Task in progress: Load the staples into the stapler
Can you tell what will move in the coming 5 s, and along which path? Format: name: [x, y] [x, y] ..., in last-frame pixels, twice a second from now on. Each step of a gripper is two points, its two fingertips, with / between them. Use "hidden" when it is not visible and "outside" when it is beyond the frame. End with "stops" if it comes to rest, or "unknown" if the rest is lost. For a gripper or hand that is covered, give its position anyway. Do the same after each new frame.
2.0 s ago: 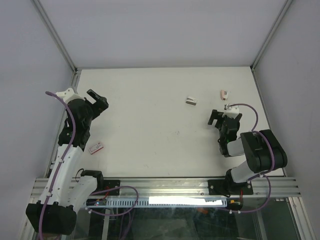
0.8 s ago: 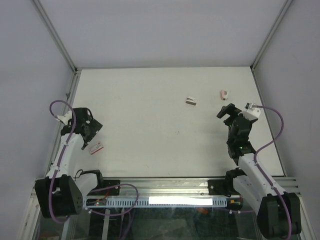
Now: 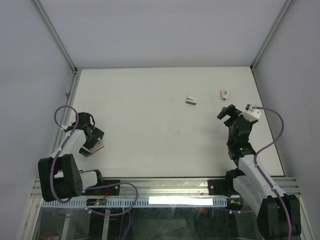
red and white staple box sleeve: [97, 148] [105, 140] [105, 136] [106, 136] [107, 135] [111, 135] [123, 132] [151, 129] [154, 127] stops
robot's left gripper: [90, 153]/[101, 139] [106, 144]/[119, 134] [98, 126]/[115, 119] [100, 136]/[115, 131] [102, 136]/[112, 133] [108, 136]/[116, 134] [120, 131]/[125, 130] [149, 125]/[157, 130] [149, 128]/[157, 128] [148, 138]/[152, 135] [144, 132]/[147, 130]
robot's right gripper: [225, 107]/[240, 116] [225, 108]/[240, 117] [225, 109]/[240, 117] [226, 110]/[241, 118] [225, 110]/[240, 119] [225, 111]/[240, 119] [217, 110]/[232, 116] [195, 113]/[208, 114] [184, 117]/[196, 117] [177, 120]/[187, 118] [177, 120]/[187, 118]

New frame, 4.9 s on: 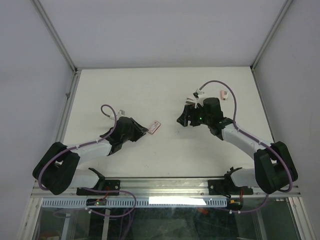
red and white staple box sleeve: [154, 127] [154, 127] [155, 127] [156, 126] [160, 127] [163, 132] [163, 134] stops
robot's left gripper: [145, 132]/[147, 130] [145, 134]/[147, 132] [147, 133]/[148, 132] [149, 131]/[150, 130] [151, 129]/[152, 129] [156, 133]/[156, 133] stops
robot's right gripper: [177, 120]/[187, 118] [178, 120]/[187, 118] [177, 119]/[187, 118] [178, 120]/[187, 118] [180, 121]/[189, 119] [180, 127]/[189, 126] [171, 136]/[176, 137] [167, 134]/[170, 134] stops

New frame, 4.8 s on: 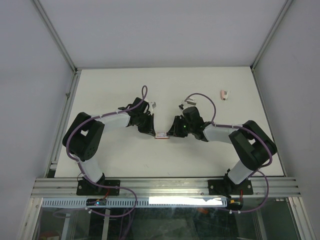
red and white staple box sleeve: [162, 135] [162, 135] [162, 135] [163, 134] [167, 130] [170, 128] stops
inner tray of staples: hidden hidden [160, 134] [158, 133] [152, 129] [147, 127] stops
robot's left gripper: [155, 135]/[155, 135] [155, 135]/[155, 135] [153, 134]/[154, 134] [151, 133]/[151, 133] [143, 128]/[144, 128] [131, 124]/[144, 123] [110, 101]/[128, 99] stops
robot's right gripper: [167, 134]/[169, 134] [167, 135]/[167, 135] [168, 134]/[168, 134] [168, 133]/[168, 133] [172, 129]/[172, 129] [175, 121]/[185, 122] [187, 103]/[202, 103] [186, 98]/[199, 97] [182, 98]/[195, 97] [179, 105]/[192, 103] [182, 105]/[189, 103]

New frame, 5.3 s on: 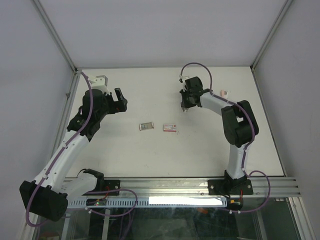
white mini stapler: [185, 106] [176, 107] [167, 116] [164, 117] [163, 118] [163, 120] [163, 122] stops
robot's left gripper: [110, 102]/[127, 100] [143, 107]/[155, 106] [158, 112]/[166, 110] [162, 112]/[165, 112] [162, 113]/[165, 113] [162, 113]/[164, 114] [165, 116]/[166, 118] [163, 115]/[166, 122] [162, 118]/[164, 123] stops
robot's right gripper: [185, 105]/[186, 105] [174, 107]/[177, 105] [164, 115]/[166, 113] [161, 117]/[164, 114] [157, 120]/[167, 110] [167, 117]/[172, 110] [165, 124]/[165, 120] [164, 123]/[164, 122] [164, 122]/[164, 121] [165, 121]/[164, 120] [164, 122]/[164, 113]

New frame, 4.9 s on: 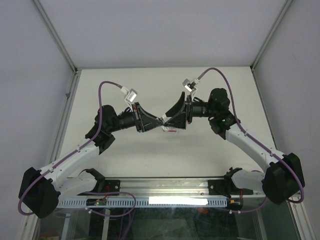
white mini stapler: [165, 123] [165, 123] [166, 122] [168, 121] [172, 120] [174, 118] [173, 129] [173, 129] [171, 123] [164, 114] hidden
robot's left gripper: [162, 120]/[163, 122] [162, 120]/[163, 122] [162, 120]/[163, 122] [162, 119]/[163, 120] [161, 121]/[162, 123] [156, 122]/[161, 127] [171, 122]/[176, 131] [176, 126]/[178, 134] [175, 126]/[177, 129] [165, 106]/[169, 106] [157, 107]/[161, 107]
robot's right gripper: [164, 123]/[164, 115] [163, 117]/[163, 112] [163, 115]/[163, 115] [173, 110]/[174, 109] [177, 108]/[177, 107] [180, 105]/[180, 104] [175, 117]/[175, 116] [174, 118]/[174, 117] [173, 118]/[175, 110] [187, 104]/[199, 103] [189, 107]/[203, 108]

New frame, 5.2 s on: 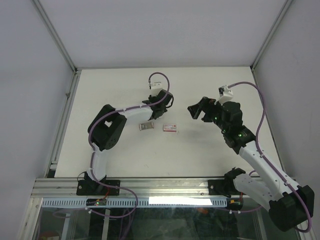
pink mini stapler: hidden hidden hidden hidden hidden [225, 95] hidden [177, 104] [164, 120] [160, 127] [159, 127]
robot's left gripper: [157, 108]/[161, 107] [157, 109]/[161, 108] [152, 109]/[167, 108] [120, 87]/[134, 83] [116, 98]/[129, 94] [109, 95]/[124, 91] [127, 93]/[140, 94] [145, 96]/[155, 101] [150, 109]/[155, 122] [152, 114]/[153, 131] [154, 117]/[152, 132]
robot's right gripper: [189, 107]/[203, 108] [190, 108]/[203, 110] [198, 108]/[214, 110] [215, 96]/[230, 101] [218, 97]/[230, 100] [224, 96]/[227, 97] [208, 97]/[211, 98] [177, 106]/[180, 106] [164, 128]/[164, 128] [163, 129]/[161, 128] [162, 132]/[160, 130]

